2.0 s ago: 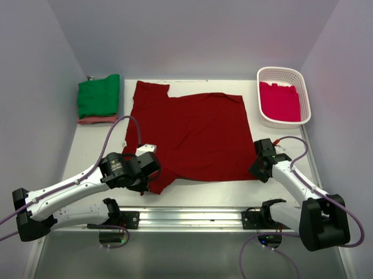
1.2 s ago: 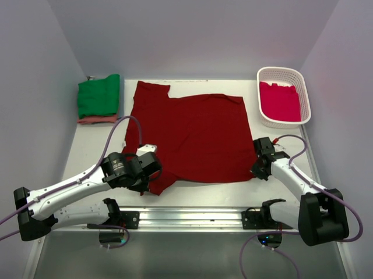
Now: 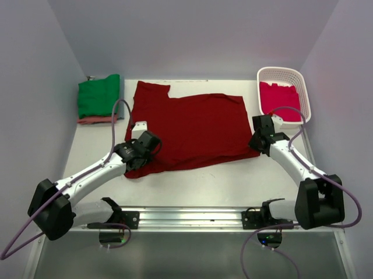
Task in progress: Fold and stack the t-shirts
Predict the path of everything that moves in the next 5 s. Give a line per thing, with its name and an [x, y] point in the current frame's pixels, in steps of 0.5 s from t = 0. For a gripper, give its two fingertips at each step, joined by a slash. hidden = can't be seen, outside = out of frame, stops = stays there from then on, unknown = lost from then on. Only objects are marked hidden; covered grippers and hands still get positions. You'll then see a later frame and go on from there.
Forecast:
robot's left gripper: [141, 156]/[141, 156] [139, 141]/[139, 141] [136, 139]/[136, 139] [138, 134]/[138, 134] [137, 137]/[137, 137] [137, 144]/[138, 144] [138, 146]/[138, 146] [140, 144]/[140, 144] [138, 141]/[138, 141] [138, 140]/[138, 140] [136, 138]/[139, 138]
robot's right gripper: [254, 146]/[254, 146] [251, 137]/[251, 137] [251, 132]/[251, 132] [249, 133]/[249, 133] [254, 133]/[254, 133] [254, 140]/[254, 140] [254, 144]/[254, 144] [250, 140]/[250, 140] [250, 139]/[250, 139] [249, 136]/[249, 136] [247, 134]/[251, 137]

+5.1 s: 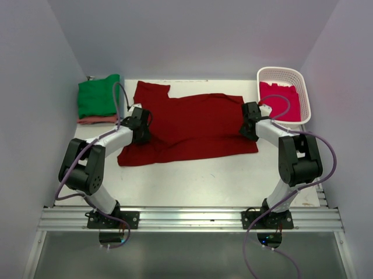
dark red t-shirt: [188, 125] [188, 125] [188, 125] [189, 127] [193, 134] [194, 151] [193, 156] stops
robot's left gripper: [132, 139]/[143, 137] [127, 141]/[147, 137] [135, 154]/[151, 151] [142, 154]/[146, 153] [153, 166]/[156, 166] [149, 188]/[153, 188] [138, 188]/[146, 187] [142, 146]/[162, 144] [132, 115]/[150, 111] [127, 112]/[142, 106] [137, 109]/[142, 107]
robot's right gripper: [246, 133]/[253, 137] [246, 131]/[255, 135] [245, 142]/[245, 142] [245, 146]/[245, 146] [247, 152]/[247, 152] [252, 169]/[252, 169] [258, 176]/[259, 177] [247, 143]/[265, 148] [233, 126]/[249, 130] [232, 129]/[247, 133] [234, 130]/[245, 132]

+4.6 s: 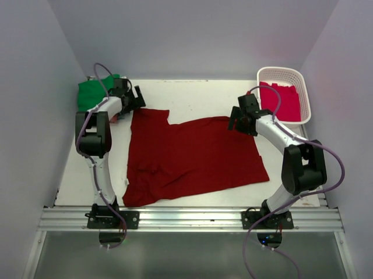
robot's left gripper: [129, 111]/[144, 105] [139, 109]/[140, 109] [139, 106]/[139, 106] stops
robot's right gripper: [232, 129]/[247, 133] [240, 131]/[240, 131] [240, 122]/[248, 124] [244, 125]/[250, 127] [243, 124]/[248, 126] [242, 117]/[247, 119] [242, 122]/[246, 123] [244, 122]/[244, 122] [243, 122]/[246, 123] [244, 123]/[244, 123] [246, 117]/[246, 117]

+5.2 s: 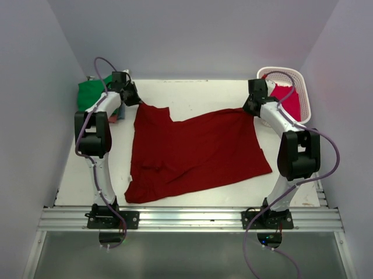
dark red t-shirt: [195, 152] [195, 153] [195, 153] [195, 153] [195, 153] [195, 153] [195, 152] [195, 153] [196, 159] [197, 164] [197, 167]
robot's left gripper: [141, 102]/[141, 102] [141, 101]/[141, 101] [141, 101]/[141, 101] [141, 101]/[141, 101] [141, 101]/[141, 101] [141, 101]/[141, 101] [141, 100]/[141, 100] [136, 100]/[136, 100] [130, 121]/[131, 121] [127, 143]/[127, 143] [126, 156]/[126, 156]
robot's right gripper: [249, 110]/[249, 110] [246, 120]/[246, 120] [245, 122]/[246, 122] [244, 122]/[246, 123] [244, 118]/[246, 119] [245, 119]/[245, 119] [249, 111]/[249, 111] [249, 117]/[249, 117] [254, 121]/[254, 121] [263, 140]/[263, 140] [264, 146]/[264, 146]

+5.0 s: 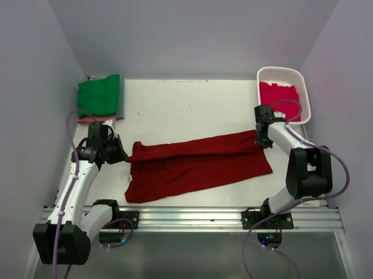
dark red t-shirt: [197, 167] [197, 167] [197, 167] [197, 167] [197, 167] [197, 167] [197, 167] [197, 167] [195, 164] [194, 159] [194, 158]
robot's left gripper: [126, 157]/[127, 157] [134, 168]/[134, 168] [127, 170]/[145, 164] [141, 158]/[150, 155] [146, 158]/[147, 157] [138, 148]/[154, 144] [148, 167]/[164, 168] [153, 168]/[157, 169] [161, 136]/[161, 136] [157, 116]/[157, 116] [145, 113]/[164, 113]
robot's right gripper: [264, 146]/[264, 146] [264, 147]/[264, 147] [259, 143]/[266, 146] [241, 140]/[241, 140] [236, 142]/[236, 142] [232, 137]/[235, 138] [232, 135]/[235, 136] [234, 137]/[234, 137] [218, 143]/[218, 143] [192, 164]/[192, 164] [173, 172]/[173, 172]

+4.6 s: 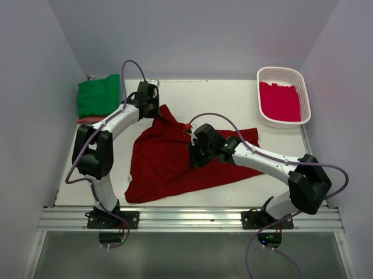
robot's left gripper: [157, 115]/[157, 115] [143, 114]/[162, 113] [134, 121]/[153, 117] [130, 124]/[150, 120] [124, 128]/[144, 124] [120, 129]/[141, 125] [119, 131]/[140, 127] [119, 132]/[140, 128] [125, 133]/[145, 131] [156, 169]/[156, 169] [157, 181]/[157, 181]
robot's right gripper: [190, 165]/[190, 165] [171, 174]/[171, 174] [164, 181]/[165, 180] [162, 177]/[165, 175] [164, 180]/[166, 178] [167, 177]/[167, 177] [170, 159]/[170, 159] [182, 140]/[182, 140] [181, 145]/[188, 141] [202, 132]/[207, 131] [208, 137]/[213, 136]

